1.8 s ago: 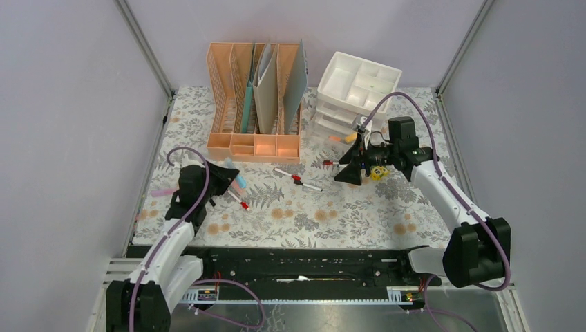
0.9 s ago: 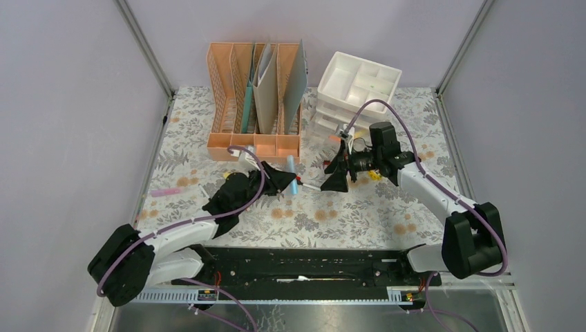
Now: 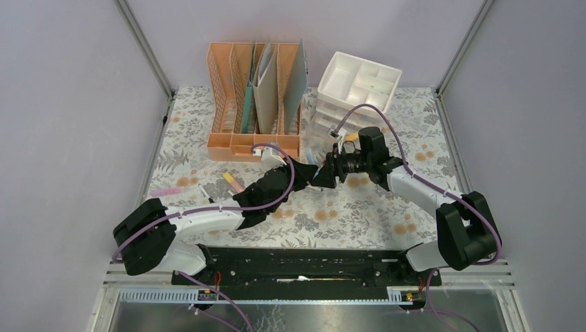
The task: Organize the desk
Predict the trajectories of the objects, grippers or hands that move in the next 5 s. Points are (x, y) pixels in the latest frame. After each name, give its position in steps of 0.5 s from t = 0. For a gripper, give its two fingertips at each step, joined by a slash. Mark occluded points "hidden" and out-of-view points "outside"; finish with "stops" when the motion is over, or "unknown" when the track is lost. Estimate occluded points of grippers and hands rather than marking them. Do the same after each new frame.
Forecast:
blue highlighter: (314, 169) (313, 170) (317, 169) (326, 146) (334, 127) hidden hidden hidden hidden hidden hidden
robot's left gripper: (313, 167)/(316, 166) (311, 169)/(318, 166) (289, 167)/(308, 164) (254, 172)/(274, 171) (246, 181)/(269, 179) (242, 185)/(265, 182) (241, 187)/(264, 183) (237, 187)/(260, 180) (226, 184)/(239, 174) stops
robot's right gripper: (311, 183)/(316, 175) (312, 179)/(314, 176) (317, 179)/(319, 176) (342, 158)/(344, 154) (343, 140)/(346, 136) (358, 138)/(362, 131) (350, 141)/(361, 127) (336, 168)/(343, 150) stops

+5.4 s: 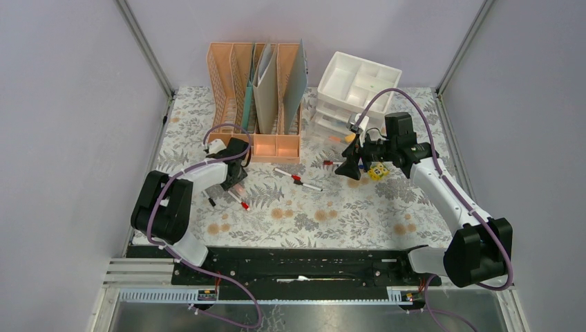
orange highlighter with yellow cap: (234, 183) (236, 184) (259, 182) (283, 180) (300, 172) (306, 170) (312, 168) (311, 170) (321, 154) (333, 132) (344, 122)
robot's left gripper: (228, 184)/(237, 178) (233, 182)/(236, 179) (249, 185)/(252, 182) (284, 177)/(286, 176) (298, 165)/(301, 163) (303, 166)/(306, 164) (310, 164)/(313, 162) (299, 169)/(316, 163) (274, 169)/(295, 168) (257, 176)/(280, 173) (251, 177)/(275, 174)
robot's right gripper: (335, 171)/(342, 155) (336, 171)/(342, 155) (331, 175)/(335, 161) (320, 183)/(323, 169) (311, 185)/(317, 173) (308, 183)/(314, 173) (309, 178)/(311, 176) (310, 179)/(312, 177) (324, 171)/(325, 169) (333, 141)/(334, 138) (351, 131)/(352, 128)

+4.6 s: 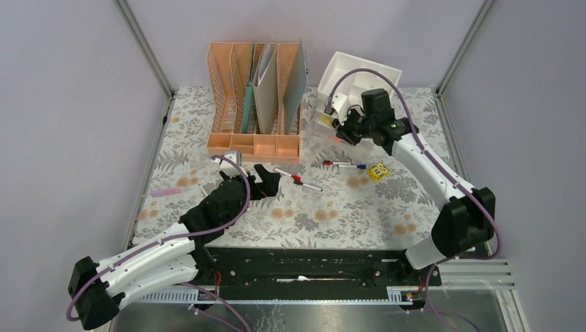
pink highlighter: (166, 192) (166, 192) (166, 192) (166, 192) hidden hidden hidden hidden hidden hidden (224, 169)
robot's left gripper: (255, 176)/(278, 174) (249, 176)/(273, 173) (246, 176)/(270, 172) (225, 180)/(248, 169) (197, 175)/(215, 157) (178, 184)/(189, 160) (177, 199)/(180, 179) (174, 193)/(176, 177) (178, 184)/(178, 182) (195, 183)/(196, 183) (230, 174)/(230, 173)
robot's right gripper: (338, 134)/(340, 131) (351, 132)/(353, 129) (344, 140)/(355, 125) (327, 168)/(336, 147) (324, 176)/(330, 155) (326, 177)/(331, 155) (332, 176)/(339, 156) (334, 176)/(341, 156) (336, 175)/(343, 155) (335, 177)/(341, 158) (334, 180)/(338, 161)

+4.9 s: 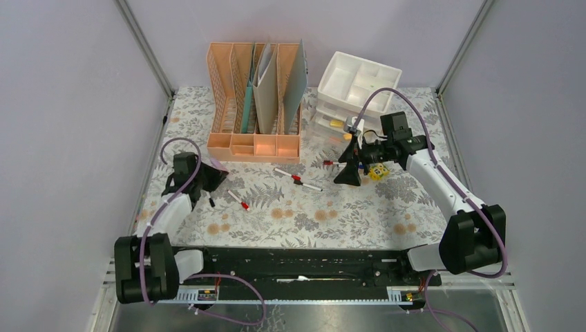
pink highlighter: (221, 169) (251, 171) (279, 172) (301, 167) (312, 167) (316, 171) (316, 171) (328, 153) (336, 135) hidden hidden
robot's left gripper: (226, 174)/(226, 173) (254, 182)/(254, 181) (280, 184)/(280, 184) (302, 178)/(302, 178) (313, 177)/(313, 177) (315, 180)/(315, 180) (308, 179)/(312, 182) (263, 167)/(281, 173) (246, 174)/(268, 176) stops
robot's right gripper: (334, 180)/(338, 161) (327, 182)/(331, 165) (315, 181)/(320, 170) (310, 175)/(314, 169) (308, 177)/(310, 171) (308, 174)/(309, 173) (309, 175)/(309, 174) (327, 162)/(328, 160) (343, 134)/(344, 131) (351, 136)/(357, 127) (341, 139)/(352, 123)

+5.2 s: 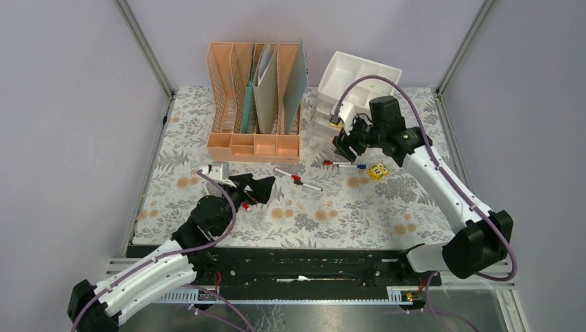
robot's left gripper: (253, 174)/(274, 177) (263, 174)/(283, 177) (263, 172)/(283, 175) (264, 175)/(283, 176) (268, 178)/(285, 179) (280, 178)/(297, 180) (310, 167)/(326, 166) (338, 160)/(352, 155) (344, 155)/(357, 148) (326, 147)/(344, 142) (319, 145)/(339, 141)
robot's right gripper: (335, 152)/(343, 135) (335, 179)/(340, 160) (338, 163)/(339, 161) (343, 156)/(343, 156) (349, 129)/(349, 129) (344, 136)/(345, 134) (368, 139)/(373, 134) (376, 136)/(384, 132) (384, 125)/(399, 123) (385, 97)/(401, 101) (381, 101)/(393, 104)

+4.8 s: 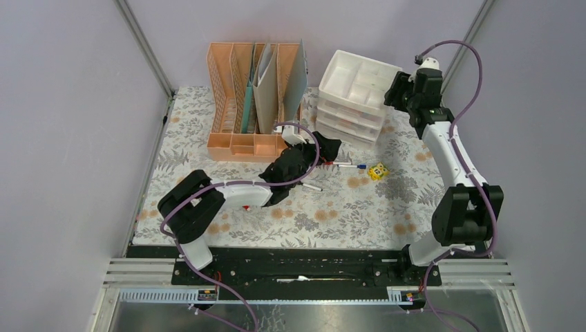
white drawer organizer: (357, 97) (359, 101) (359, 105) (356, 108) (353, 109) (353, 107) (354, 105) (355, 104) (357, 103) (362, 101) (363, 100)
robot's left gripper: (320, 144)/(339, 140) (323, 150)/(341, 145) (334, 150)/(348, 142) (339, 152)/(350, 142) (342, 148)/(351, 138) (341, 142)/(349, 134) (341, 141)/(347, 136) (339, 144)/(346, 139) (337, 148)/(344, 142) (332, 149)/(339, 143) (317, 150)/(333, 151)
robot's right gripper: (386, 95)/(400, 99) (386, 102)/(391, 103) (393, 103)/(396, 103) (391, 104)/(393, 105) (389, 105)/(391, 106) (389, 103)/(392, 104) (391, 103)/(394, 104) (394, 100)/(397, 101) (395, 96)/(398, 96) (396, 93)/(399, 93) (383, 79)/(411, 80)

